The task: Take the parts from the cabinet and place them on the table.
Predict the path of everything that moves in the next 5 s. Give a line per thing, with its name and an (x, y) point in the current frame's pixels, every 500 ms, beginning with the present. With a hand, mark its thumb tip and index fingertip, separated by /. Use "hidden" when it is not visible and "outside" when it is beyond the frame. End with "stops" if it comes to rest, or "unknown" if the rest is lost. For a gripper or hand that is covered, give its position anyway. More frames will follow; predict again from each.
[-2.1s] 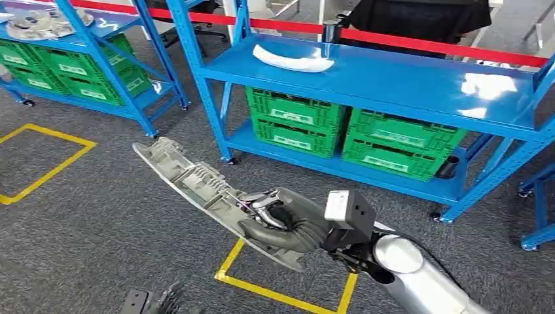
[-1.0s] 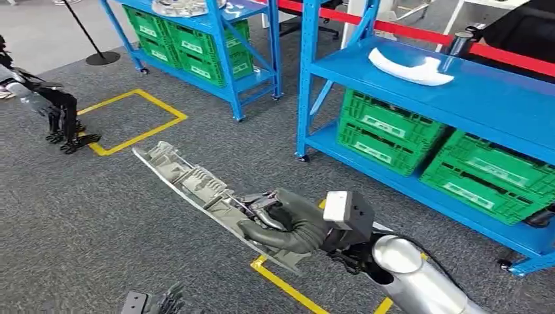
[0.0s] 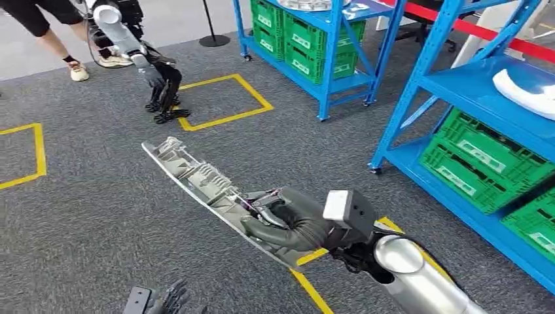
gray wheel cover: (224, 203) (225, 201) (227, 199) (229, 198) (231, 199) (229, 200) (224, 201) (219, 198) (217, 190) (220, 181) (233, 173)
right robot hand: (242, 221)/(240, 197) (243, 220)/(242, 196) (245, 219)/(244, 194) (248, 218)/(246, 194) (250, 220)/(249, 194) (250, 223)/(249, 196) (250, 225)/(249, 199) (247, 225)/(246, 197) (248, 222)/(247, 192) (253, 213)/(252, 183) (262, 207)/(262, 177)

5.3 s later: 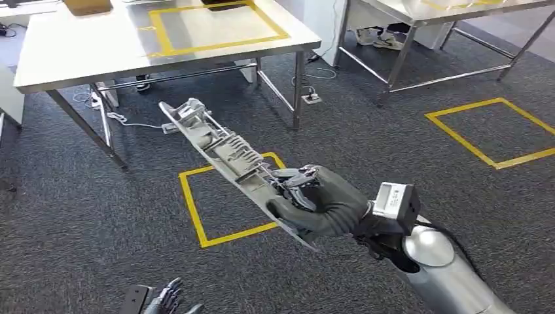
gray wheel cover: (240, 169) (256, 166) (268, 165) (274, 164) (277, 166) (278, 167) (283, 165) (282, 163) (286, 161) (293, 162) (291, 163)
right robot hand: (268, 204)/(269, 173) (280, 199)/(283, 170) (289, 196)/(294, 168) (293, 196)/(299, 169) (298, 196)/(303, 169) (300, 198)/(306, 170) (305, 193)/(311, 167) (307, 193)/(312, 167) (312, 191)/(317, 165) stops

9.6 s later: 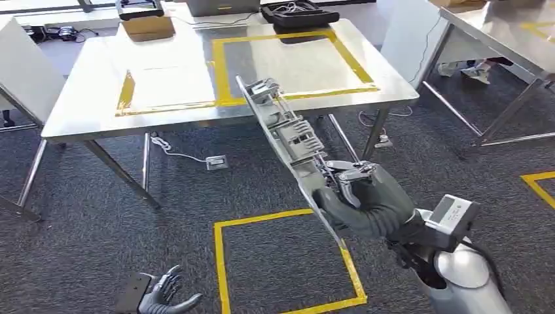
gray wheel cover: (297, 159) (299, 159) (301, 160) (303, 160) (304, 160) (302, 160) (302, 147) (303, 130) (305, 113) (305, 121) (307, 122)
right robot hand: (316, 192)/(324, 164) (318, 192)/(326, 165) (320, 192)/(328, 166) (323, 193)/(330, 167) (322, 193)/(330, 166) (321, 193)/(330, 166) (323, 184)/(331, 156) (325, 172)/(333, 144) (328, 161)/(337, 132) (329, 166)/(338, 135) (330, 168)/(339, 139)

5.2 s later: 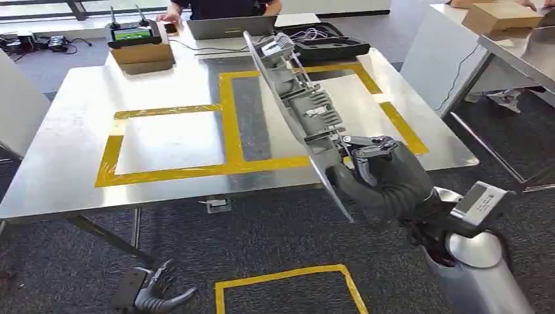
gray wheel cover: (308, 122) (306, 124) (309, 131) (309, 136) (307, 133) (306, 133) (301, 137) (298, 142) (305, 144) (311, 145) (317, 146)
left robot hand: (195, 290)/(173, 260) (193, 288)/(172, 259) (199, 292)/(175, 264) (197, 291)/(174, 262) (198, 291)/(176, 260) (204, 290)/(182, 259) (208, 289)/(186, 258) (213, 287)/(189, 257) (215, 286)/(192, 257) (215, 282)/(193, 258) (215, 277)/(195, 259)
right robot hand: (330, 168)/(340, 140) (330, 169)/(340, 140) (329, 173)/(338, 145) (329, 175)/(338, 147) (320, 172)/(328, 142) (299, 160)/(308, 135) (287, 159)/(289, 138) (282, 163)/(279, 142) (281, 166)/(278, 143) (284, 169)/(277, 140) (288, 172)/(277, 137)

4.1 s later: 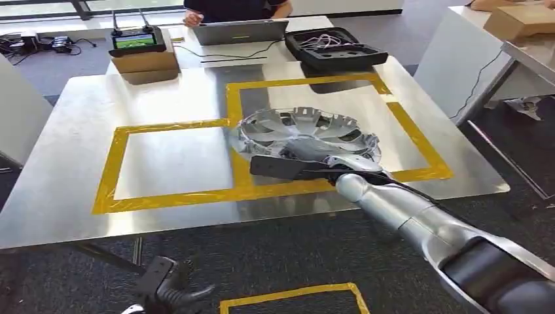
gray wheel cover: (306, 144) (312, 145) (318, 146) (323, 147) (324, 147) (323, 147) (312, 145) (300, 137) (300, 126) (297, 117) (300, 107)
left robot hand: (215, 286)/(193, 257) (215, 281)/(194, 258) (214, 276)/(195, 260) (214, 271)/(196, 261) (188, 275)/(192, 267) (179, 279)/(185, 271) (176, 279)/(183, 272) (177, 279)/(187, 272) (174, 278)/(185, 268) (170, 278)/(183, 267) (168, 281)/(181, 271)
right robot hand: (281, 167)/(277, 143) (285, 170)/(277, 140) (289, 173)/(277, 136) (293, 176)/(277, 133) (305, 188)/(279, 133) (331, 214)/(306, 156) (345, 235)/(316, 168) (345, 235)/(314, 165) (344, 237)/(312, 167) (340, 241)/(306, 173) (339, 243)/(304, 177)

